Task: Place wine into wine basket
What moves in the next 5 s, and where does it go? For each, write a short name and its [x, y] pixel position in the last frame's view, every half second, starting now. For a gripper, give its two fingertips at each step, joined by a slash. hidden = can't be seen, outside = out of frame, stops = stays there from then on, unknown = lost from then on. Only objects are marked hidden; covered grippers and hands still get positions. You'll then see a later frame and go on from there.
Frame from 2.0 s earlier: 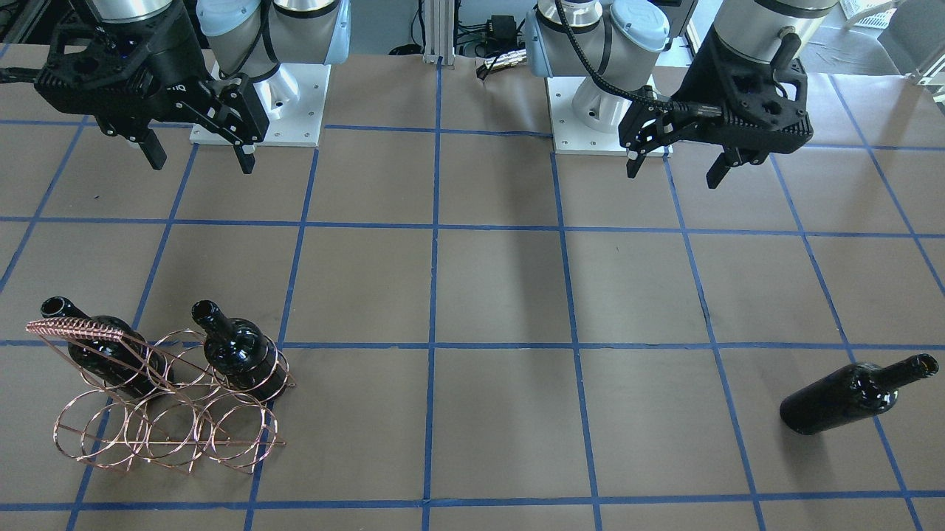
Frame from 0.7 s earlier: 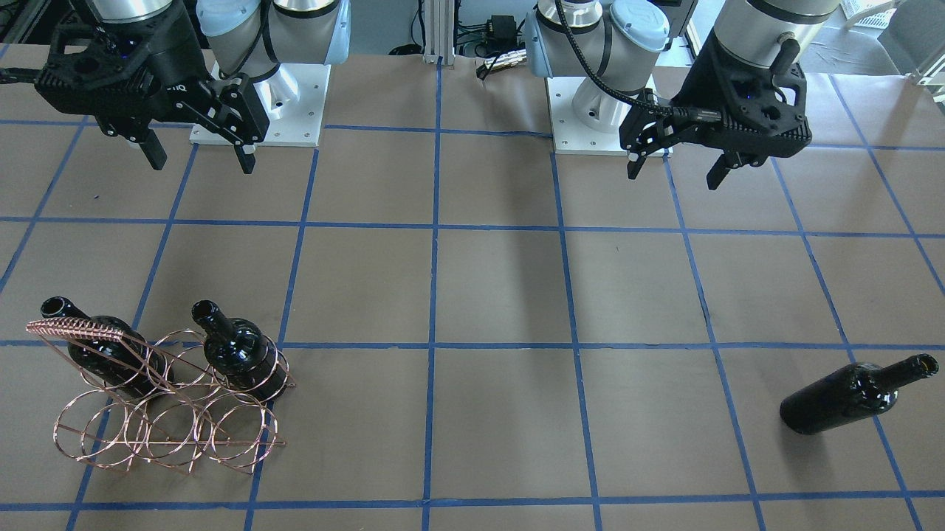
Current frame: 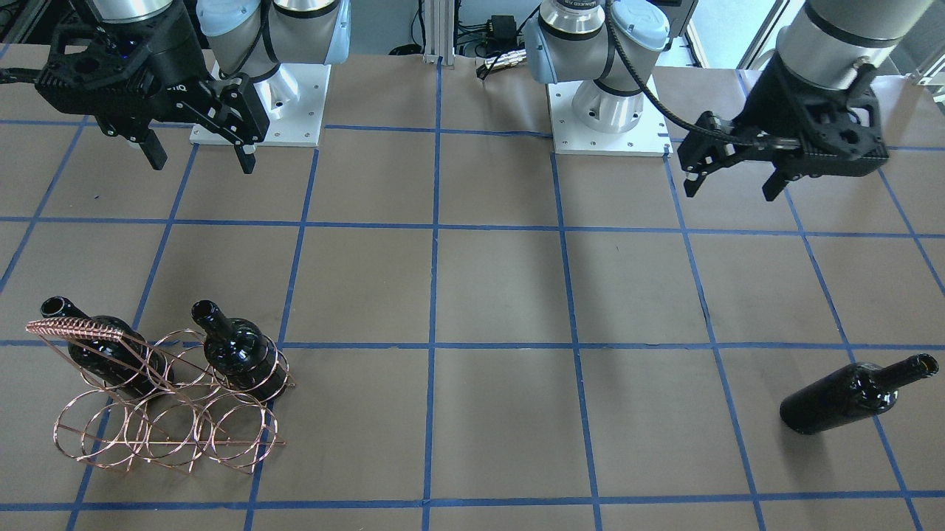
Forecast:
robot's left gripper: [813, 204]/[741, 201] [908, 234]/[835, 229] outside/[899, 264] outside/[918, 318] outside/[891, 349] [941, 374]/[876, 368] [932, 385]/[871, 379] [914, 389]/[882, 386] [905, 389]/[885, 387] [897, 384]/[877, 381] [849, 378]/[848, 378]
robot's right gripper: [246, 170]/[163, 166] [246, 170]/[163, 166] [247, 170]/[163, 166] [244, 171]/[161, 166] [239, 173]/[155, 168] [222, 176]/[138, 168] stops

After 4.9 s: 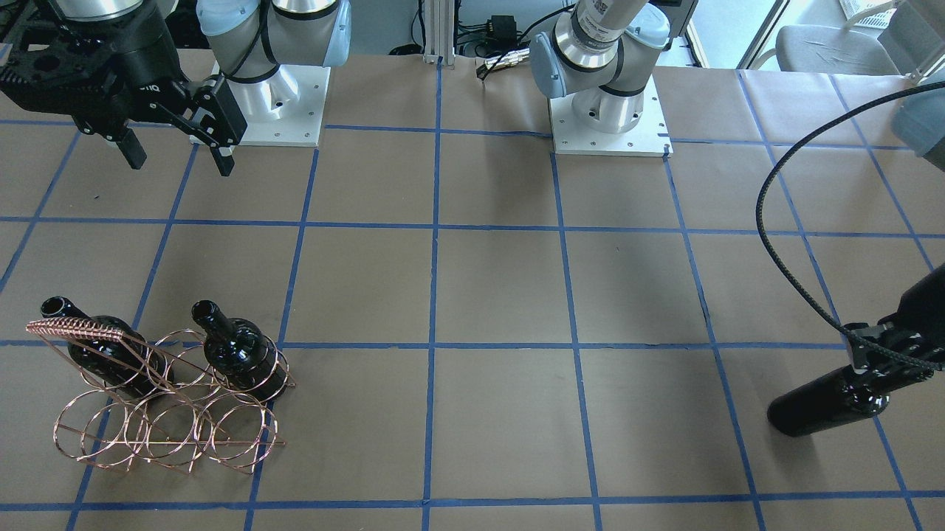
dark wine bottle: [836, 400] [836, 400] [836, 400] [836, 400] [836, 400] [836, 400] [828, 397] [819, 395] [794, 388] [666, 349] [554, 312]
robot's left gripper: [852, 379]/[851, 379] [868, 367]/[862, 366] [934, 351]/[876, 346] [944, 378]/[876, 371] [918, 389]/[873, 384] [898, 385]/[869, 382] [892, 381]/[866, 379] [885, 376]/[862, 373] [793, 366]/[768, 364] [646, 317]/[622, 315] [552, 272]/[529, 269]
robot's right gripper: [224, 172]/[141, 165] [224, 172]/[141, 165] [220, 173]/[137, 165] [217, 171]/[133, 163] [220, 170]/[136, 163] [224, 172]/[141, 166] [226, 176]/[143, 169] [217, 190]/[130, 183] stops

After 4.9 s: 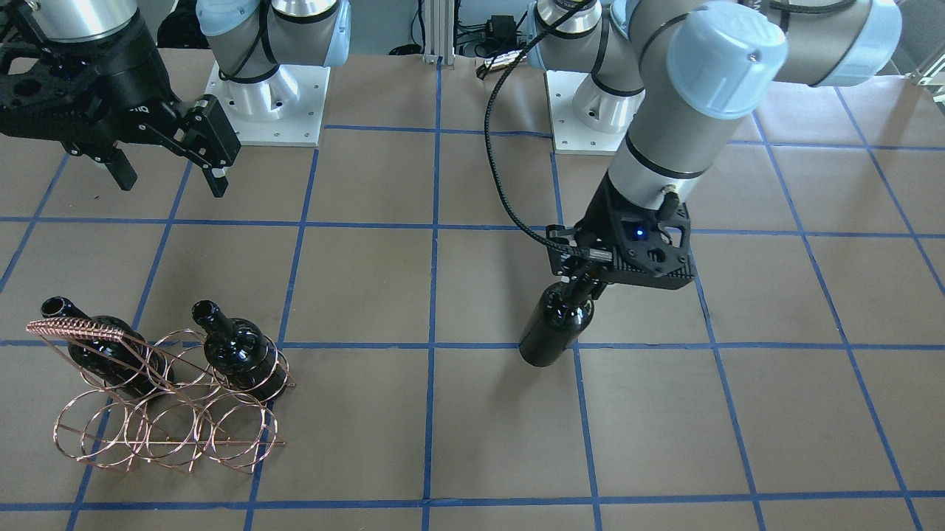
dark wine bottle: [560, 317] [528, 289] [508, 268] stops
robot's left gripper: [563, 278]/[540, 275] [528, 256]/[506, 251] [527, 249]/[506, 245] [529, 246]/[508, 242] [532, 247]/[511, 243] [545, 237]/[504, 229] [610, 221]/[540, 213] [745, 229]/[673, 233] [793, 215]/[722, 219] [798, 198]/[726, 200] [794, 198]/[723, 200]
robot's right gripper: [217, 192]/[131, 185] [216, 192]/[131, 185] [216, 191]/[130, 184] [213, 191]/[127, 183] [212, 190]/[126, 182] [209, 191]/[122, 184] [214, 189]/[127, 184] [271, 196]/[187, 191] [427, 232]/[353, 223] [526, 232]/[458, 221] [548, 239]/[485, 231]

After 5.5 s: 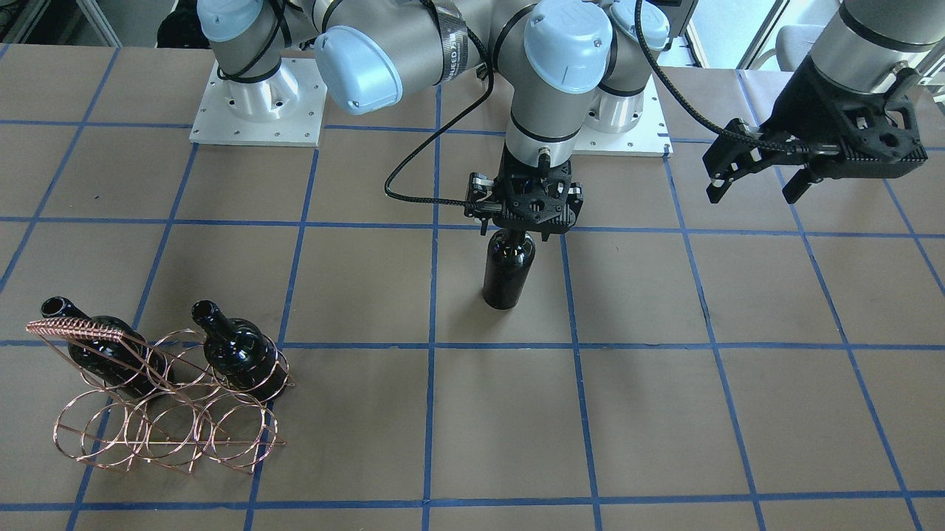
dark wine bottle: [509, 263] [507, 261] [505, 259] [462, 254] [371, 251] [270, 257] [170, 263] [151, 287] [149, 314] [151, 336] [161, 345]
robot's left gripper: [783, 198]/[713, 199] [780, 198]/[711, 198] [776, 194]/[707, 194] [763, 187]/[692, 185] [736, 183]/[663, 178] [719, 180]/[647, 172] [686, 180]/[613, 168] [690, 171]/[617, 161] stops
robot's right gripper: [541, 235]/[485, 229] [527, 231]/[501, 228] [528, 228]/[507, 226] [493, 224]/[471, 222] [361, 212]/[338, 211] [211, 205]/[185, 206] [134, 203]/[104, 204] [111, 258]/[80, 260] [110, 286]/[79, 288] [118, 291]/[88, 292] [137, 311]/[109, 314]

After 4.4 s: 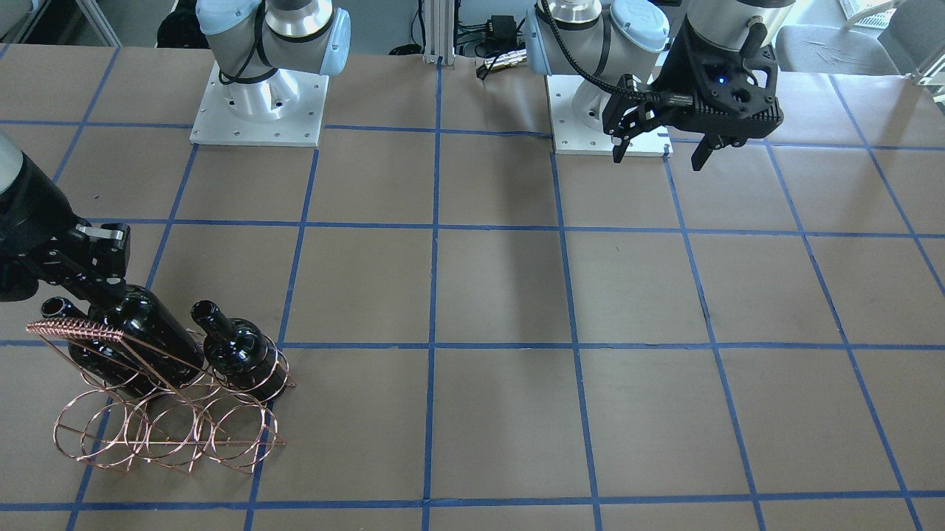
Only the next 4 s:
dark wine bottle: [148, 333] [158, 343] [169, 352] stops
robot's right gripper: [115, 289]/[85, 291] [130, 304]/[101, 306] [150, 325]/[123, 327] [162, 322]/[115, 326] [173, 225]/[86, 229] [242, 141]/[159, 138] [258, 140]/[177, 137] [254, 154]/[171, 151] [255, 156]/[172, 153]

